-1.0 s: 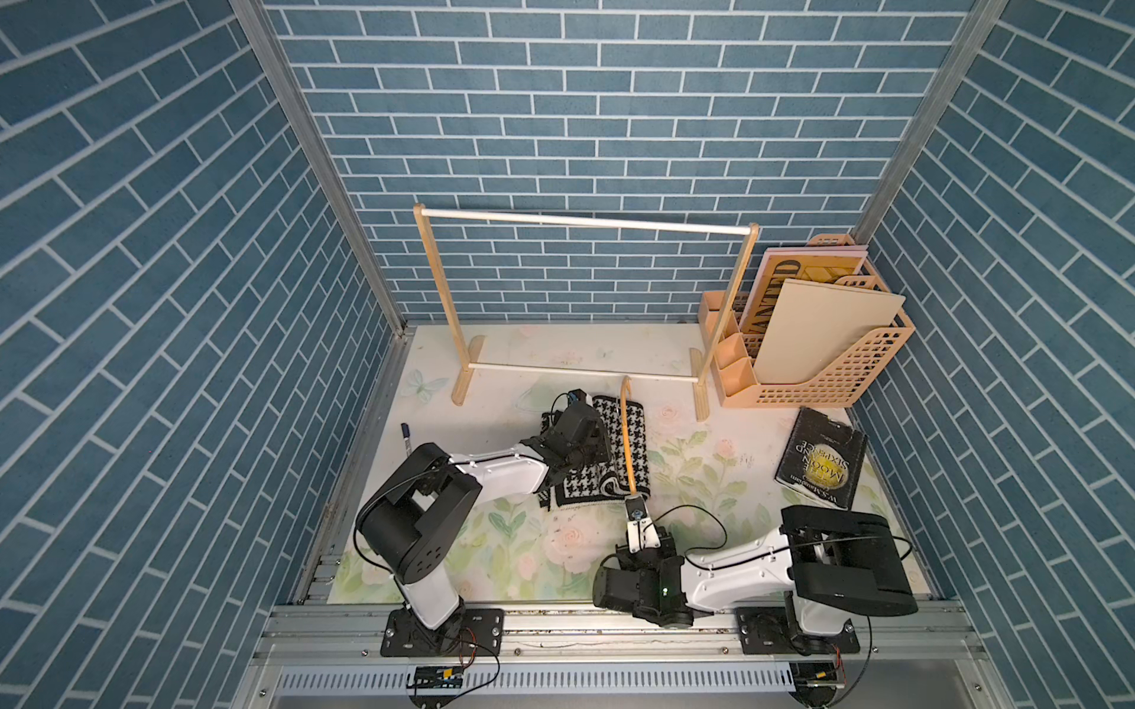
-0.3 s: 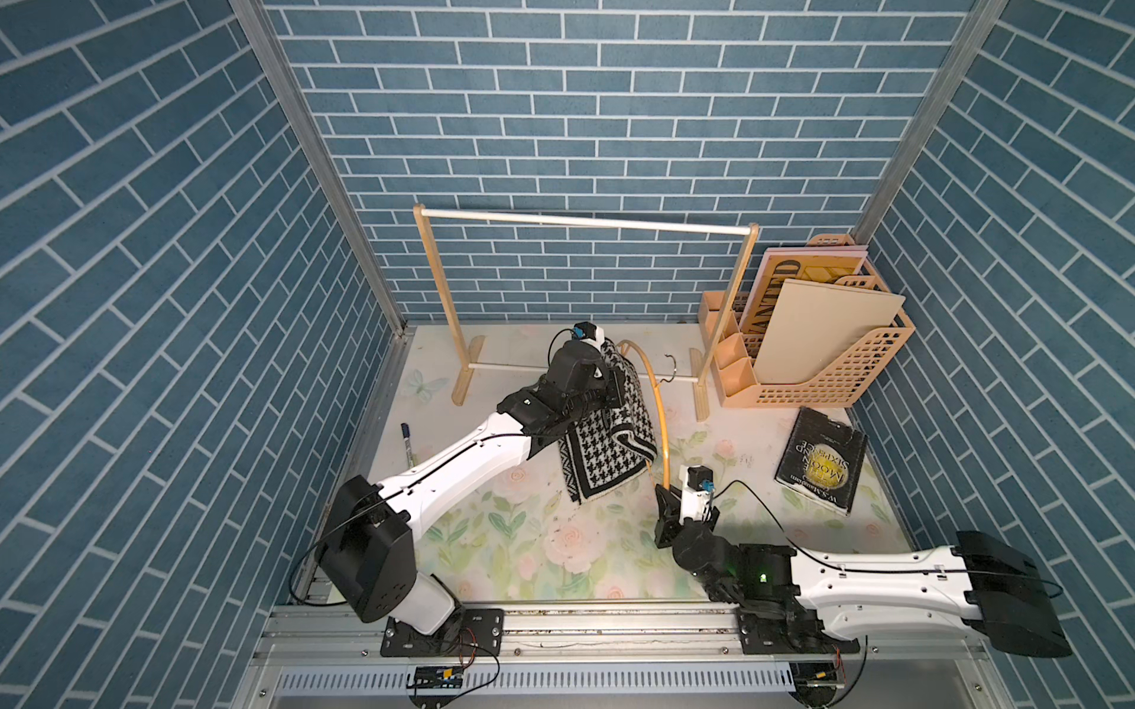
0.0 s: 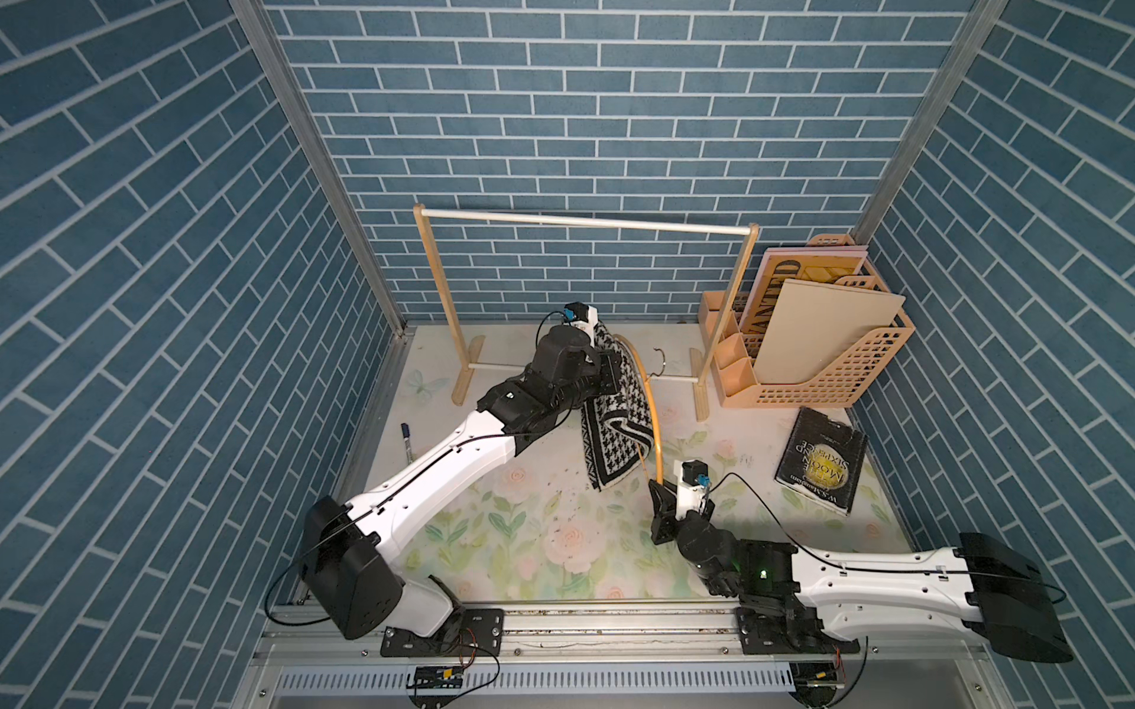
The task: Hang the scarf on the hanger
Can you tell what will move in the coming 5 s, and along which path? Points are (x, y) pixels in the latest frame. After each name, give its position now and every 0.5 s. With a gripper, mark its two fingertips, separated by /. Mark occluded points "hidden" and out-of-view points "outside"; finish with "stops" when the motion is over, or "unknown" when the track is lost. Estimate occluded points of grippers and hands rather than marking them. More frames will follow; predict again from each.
black and white houndstooth scarf: (615, 415) (614, 405) (614, 395) (605, 402) (601, 409) (606, 414) (627, 407) (615, 401) (600, 374) (603, 330) (595, 330)
orange wooden hanger: (644, 404) (645, 397) (653, 388) (650, 384) (645, 383) (642, 383) (645, 375) (631, 366) (620, 335) (615, 295) (605, 302)
robot's left gripper: (617, 358)/(620, 358) (602, 358)/(604, 357) (582, 374)/(585, 374) (567, 394)/(569, 394) (555, 416)/(558, 415) (555, 429)/(562, 428) (549, 435)/(574, 431) (544, 432)/(579, 426) (546, 426)/(581, 420) (532, 423)/(573, 415) (529, 418)/(571, 411)
robot's right gripper: (651, 482)/(657, 481) (656, 473)/(661, 472) (668, 467)/(674, 466) (674, 460)/(680, 459) (677, 447)/(683, 446) (670, 444)/(676, 443) (669, 429)/(675, 428) (662, 418)/(668, 416) (652, 390)/(659, 388) (640, 335)/(646, 333) (629, 335)/(636, 333)

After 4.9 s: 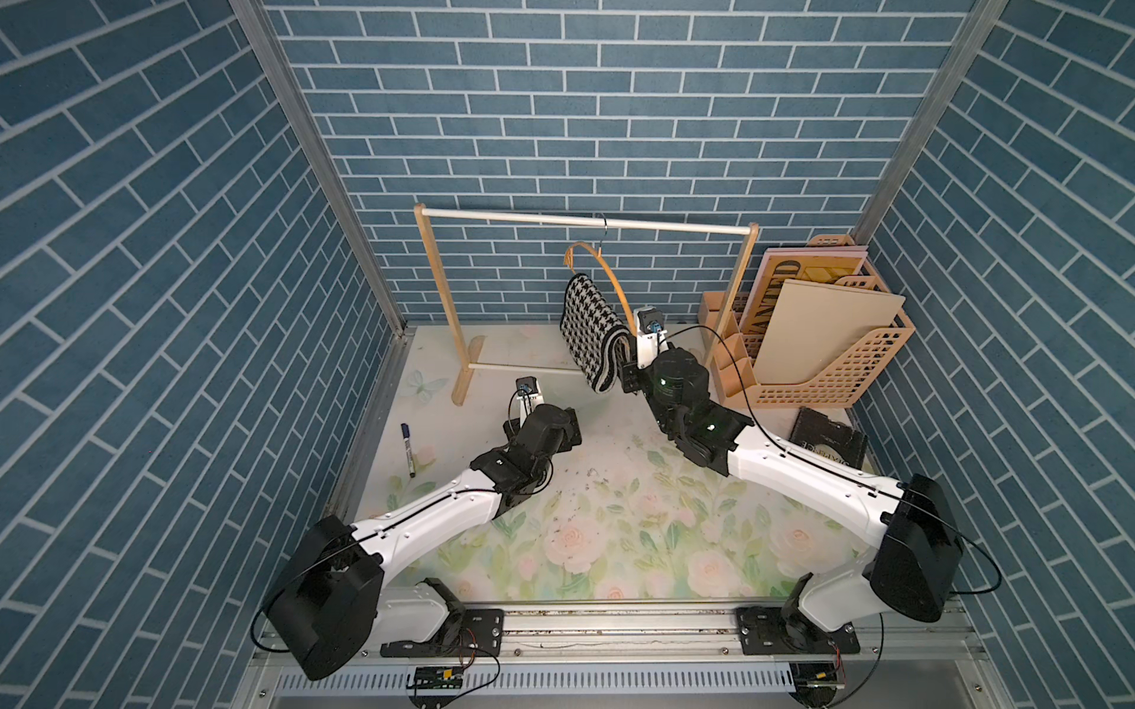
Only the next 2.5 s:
robot's left gripper: (529, 418)/(570, 411) (519, 416)/(565, 409) (434, 411)/(482, 394) (420, 432)/(466, 419) (431, 421)/(478, 413) (432, 420)/(478, 413)
robot's right gripper: (631, 335)/(637, 333) (615, 358)/(663, 346) (701, 417)/(749, 413) (753, 417)/(801, 421) (748, 418)/(793, 419) (746, 418)/(791, 418)

